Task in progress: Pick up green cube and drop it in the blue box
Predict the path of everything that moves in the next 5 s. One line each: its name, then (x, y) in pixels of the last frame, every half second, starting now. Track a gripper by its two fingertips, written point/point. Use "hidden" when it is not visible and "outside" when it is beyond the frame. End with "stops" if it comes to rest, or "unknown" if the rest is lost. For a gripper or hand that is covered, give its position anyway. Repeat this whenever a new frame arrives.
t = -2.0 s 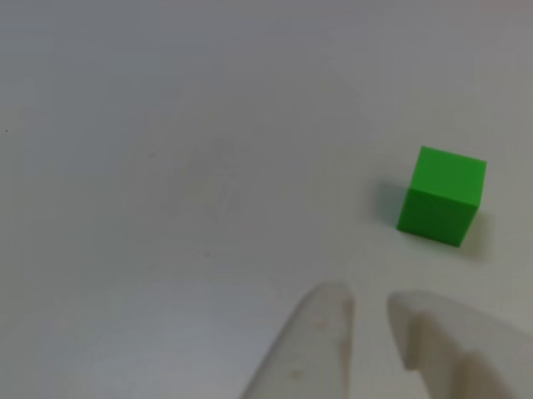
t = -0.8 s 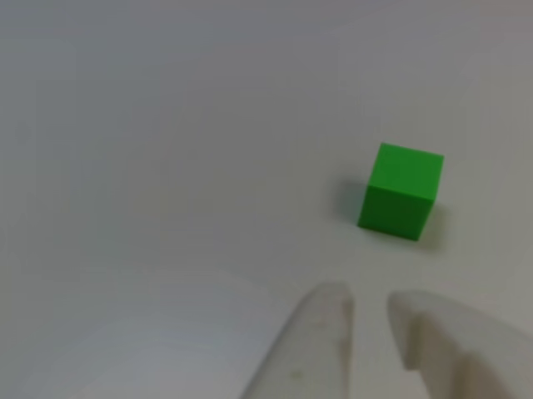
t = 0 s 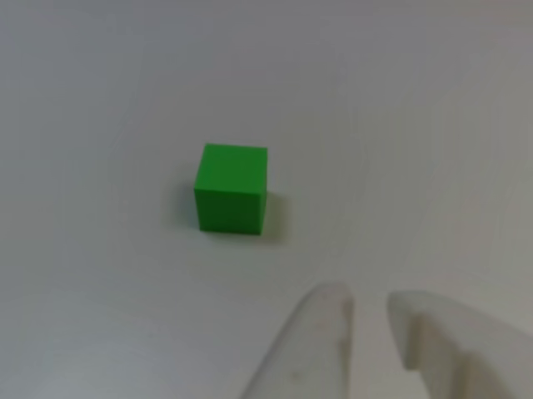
green cube: (232, 189) (325, 191) (337, 214) (331, 259) (339, 228) (326, 247) (320, 256) (356, 255) (416, 252) (459, 292) (480, 315)
white gripper: (340, 286)/(396, 295) (340, 286)/(396, 295) (340, 286)/(396, 295) (340, 286)/(396, 295) (340, 286)/(396, 295) (340, 286)/(451, 297) (340, 286)/(531, 304) (340, 286)/(531, 312) stops

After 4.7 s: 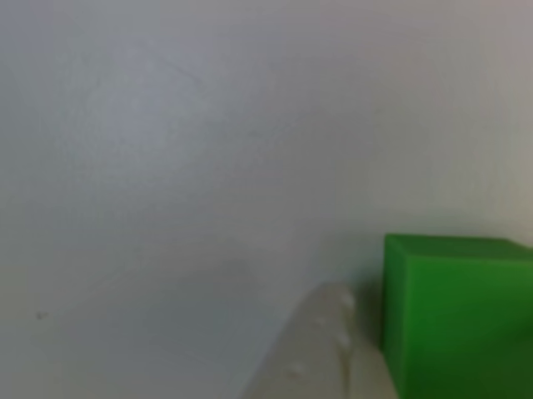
green cube: (471, 319) (486, 313) (475, 310) (446, 309) (440, 309) (440, 309) (440, 309) (441, 310) (442, 310) (443, 310) (392, 286)
white gripper: (340, 286)/(531, 312) (340, 286)/(531, 311) (339, 286)/(531, 304) (338, 286)/(531, 293) (337, 286)/(531, 291) (336, 286)/(531, 291) (337, 286)/(531, 291) (337, 287)/(531, 291) (338, 287)/(531, 291) (338, 287)/(531, 291) (339, 287)/(531, 298)

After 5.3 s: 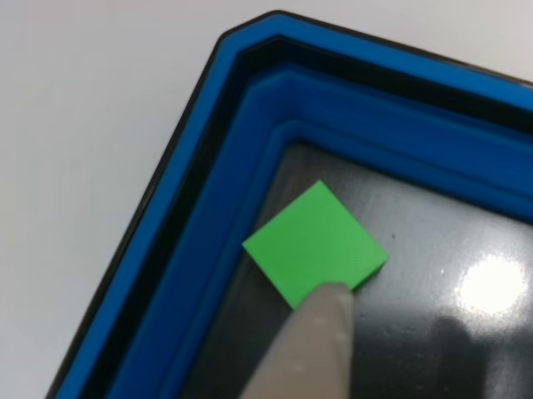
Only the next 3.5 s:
green cube: (315, 249) (301, 184) (289, 83) (278, 3) hidden hidden hidden hidden
white gripper: (340, 286)/(531, 308) (340, 286)/(531, 308) (340, 286)/(500, 296) (340, 286)/(468, 287) (340, 286)/(436, 290) (340, 286)/(405, 293) stops

